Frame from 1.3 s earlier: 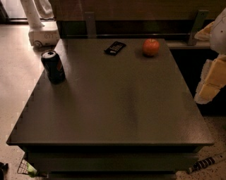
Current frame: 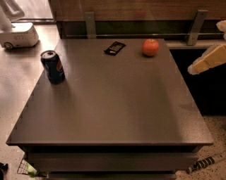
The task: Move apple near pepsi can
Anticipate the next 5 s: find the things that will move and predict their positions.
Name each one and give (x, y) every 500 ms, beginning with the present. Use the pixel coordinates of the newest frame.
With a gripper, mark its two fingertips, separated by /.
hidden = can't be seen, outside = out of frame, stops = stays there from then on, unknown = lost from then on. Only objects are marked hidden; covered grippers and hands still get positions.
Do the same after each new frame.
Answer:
robot gripper: (191, 70)/(218, 25) (173, 58)/(191, 38) (165, 52)/(179, 41) (162, 50)/(175, 41) (158, 49)/(169, 41) (153, 47)/(164, 41) (146, 49)/(155, 42) (142, 51)/(151, 42) (141, 51)/(148, 42) (141, 50)/(146, 43) (141, 50)/(145, 43)

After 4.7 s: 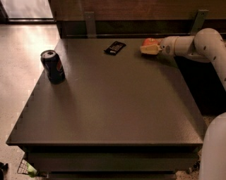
red apple: (150, 47) (148, 47) (146, 47) (140, 46) (128, 49) (113, 55) (98, 61) (89, 65) (83, 68) (82, 69) (81, 70)
robot gripper: (142, 50)/(146, 43) (140, 50)/(144, 43) (137, 51)/(141, 43) (131, 51)/(135, 41) (119, 56)/(123, 44) (104, 63)/(108, 50) (89, 69)/(93, 55) (81, 74)/(84, 59) (76, 78)/(77, 63) (75, 79)/(76, 64) (74, 80)/(75, 65)

